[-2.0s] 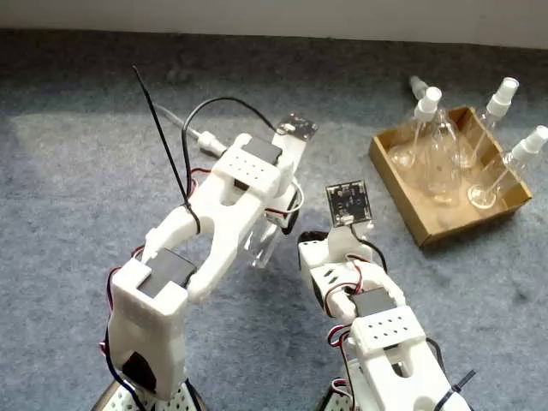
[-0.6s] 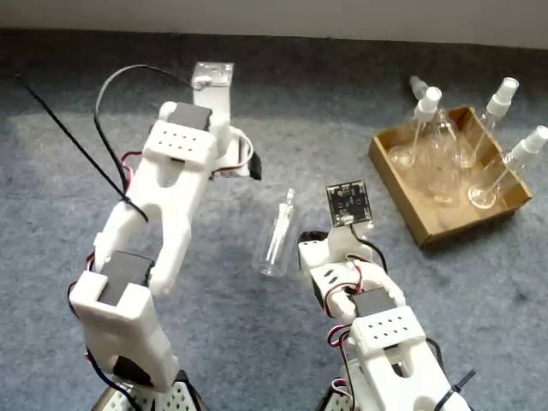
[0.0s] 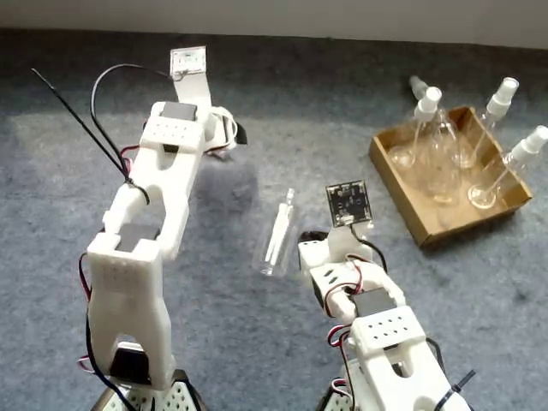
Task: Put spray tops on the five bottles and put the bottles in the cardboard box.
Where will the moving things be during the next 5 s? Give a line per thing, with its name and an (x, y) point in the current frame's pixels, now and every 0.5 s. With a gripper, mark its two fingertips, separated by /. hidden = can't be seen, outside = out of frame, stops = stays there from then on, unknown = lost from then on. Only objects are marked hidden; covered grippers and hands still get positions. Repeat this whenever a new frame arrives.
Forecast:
white spray top with tube: (198, 136) (198, 136) (198, 136) (188, 139) (188, 155) (181, 149) (175, 151) (175, 175) (174, 199) (175, 212) (173, 211)
left gripper: (202, 155)/(241, 142) (197, 154)/(225, 130) (199, 154)/(224, 137) (193, 159)/(211, 149) (189, 176)/(206, 175) (179, 175)/(198, 177) (167, 176)/(186, 182) (156, 189)/(168, 200) (146, 202)/(150, 219) (142, 212)/(144, 231) (139, 212)/(148, 230)

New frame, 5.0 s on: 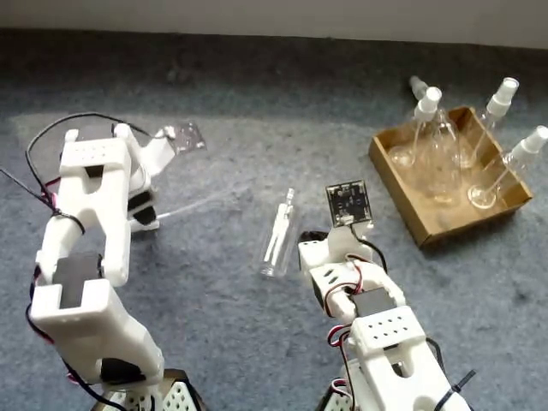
left gripper: (139, 212)/(148, 230) (125, 204)/(152, 211) (127, 233)/(157, 214) (131, 232)/(152, 206) (134, 231)/(149, 205) (135, 231)/(146, 208) (134, 232)/(142, 213) stops
right gripper: (303, 237)/(314, 233) (303, 237)/(314, 233) (303, 237)/(314, 233) (303, 237)/(314, 233) (303, 237)/(314, 233) (303, 237)/(314, 233) (304, 242)/(315, 238) (308, 218)/(320, 217) (308, 200)/(326, 200) (296, 202)/(325, 199) (263, 208)/(304, 202)

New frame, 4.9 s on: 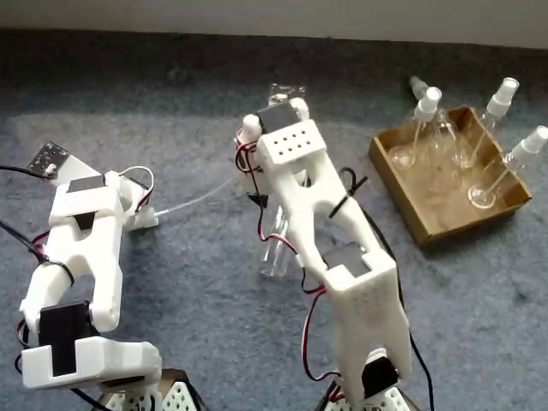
clear plastic bottle: (279, 234) (282, 232) (285, 230) (300, 225) (321, 218) (336, 211) (339, 209) (339, 206) hidden hidden hidden
right gripper: (263, 207)/(304, 201) (265, 213)/(303, 207) (268, 218)/(302, 213) (283, 216)/(316, 208) (303, 209)/(338, 197) (312, 204)/(346, 190) (318, 202)/(354, 186) (318, 193)/(356, 177) (315, 202)/(353, 184) (312, 210)/(349, 190) (309, 212)/(347, 189)

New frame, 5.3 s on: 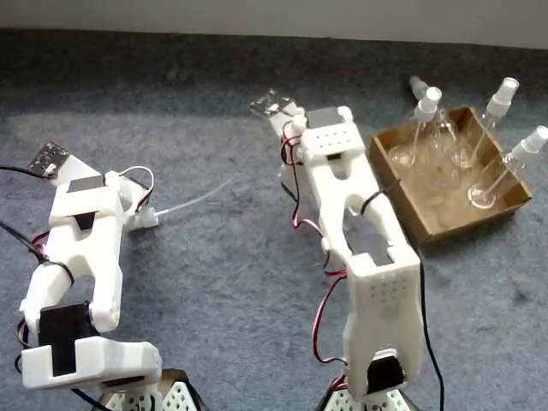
clear plastic bottle: (342, 205) (342, 201) (339, 191) hidden (361, 196) hidden hidden hidden hidden (313, 222) (312, 217)
white spray top with tube: (172, 210) (172, 210) (172, 210) (172, 210) (172, 210) (172, 210) (171, 216) (170, 224) (173, 213) (185, 173) (204, 139)
left gripper: (133, 232)/(140, 214) (133, 232)/(140, 214) (133, 232)/(140, 214) (133, 232)/(140, 214) (133, 232)/(140, 214) (129, 232)/(136, 215) (128, 229)/(138, 211) (130, 225)/(141, 208) (137, 203)/(151, 187) (153, 152)/(170, 140) (180, 97)/(203, 91)
right gripper: (307, 205)/(347, 183) (310, 200)/(346, 177) (313, 190)/(340, 173) (325, 158)/(355, 141) (333, 187)/(369, 170) (330, 225)/(370, 210) (315, 236)/(355, 221) (303, 240)/(342, 224) (294, 238)/(334, 222) (290, 228)/(330, 213) (288, 222)/(328, 206)

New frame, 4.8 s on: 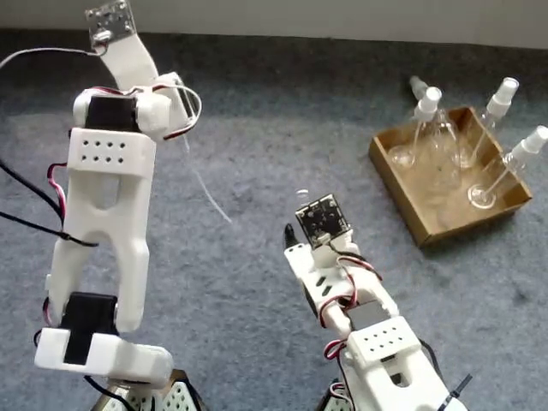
clear plastic bottle: (313, 218) (312, 216) (310, 212) (309, 210) (309, 207) (297, 215) (295, 218) stops
white spray top with tube: (190, 151) (224, 123) (236, 109) (243, 111) (258, 111) (248, 116) (261, 128) (274, 126) (270, 136) (282, 156) (291, 180)
left gripper: (167, 110)/(188, 103) (199, 77)/(225, 73) (208, 61)/(237, 59) (213, 62)/(246, 59) (225, 63)/(262, 59) (206, 74)/(251, 69) (233, 85)/(272, 90) (258, 87)/(290, 102) (252, 96)/(287, 109) (273, 114)/(305, 130) (288, 144)/(315, 159)
right gripper: (289, 223)/(328, 207) (287, 220)/(327, 204) (285, 214)/(323, 195) (284, 205)/(324, 184) (285, 198)/(328, 177) (273, 207)/(314, 183) (270, 211)/(309, 186) stops

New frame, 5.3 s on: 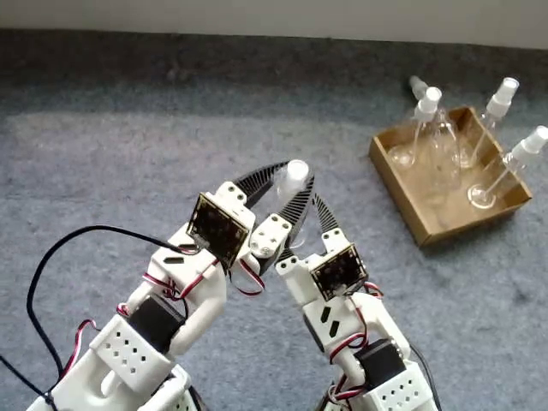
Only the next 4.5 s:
clear plastic bottle: (295, 219) (295, 220) (295, 220) (296, 223) (295, 222) (295, 222) (324, 216) (353, 211) (389, 202) (434, 187)
white spray top with tube: (293, 193) (292, 197) (291, 201) (289, 198) (289, 198) (289, 198) (322, 189) (354, 181) (393, 169) (440, 152)
left gripper: (289, 161)/(313, 175) (287, 164)/(311, 178) (285, 167)/(309, 181) (271, 172)/(307, 191) (260, 169)/(298, 188) (198, 176)/(235, 191) (180, 200)/(207, 208) (162, 224)/(180, 226) (156, 243)/(168, 241) (169, 254)/(181, 253)
right gripper: (270, 213)/(311, 189) (270, 213)/(310, 189) (270, 213)/(310, 189) (270, 213)/(310, 189) (269, 213)/(308, 188) (269, 213)/(308, 188) (298, 205)/(342, 185) (328, 196)/(375, 182) (364, 184)/(413, 175) (408, 166)/(457, 163)

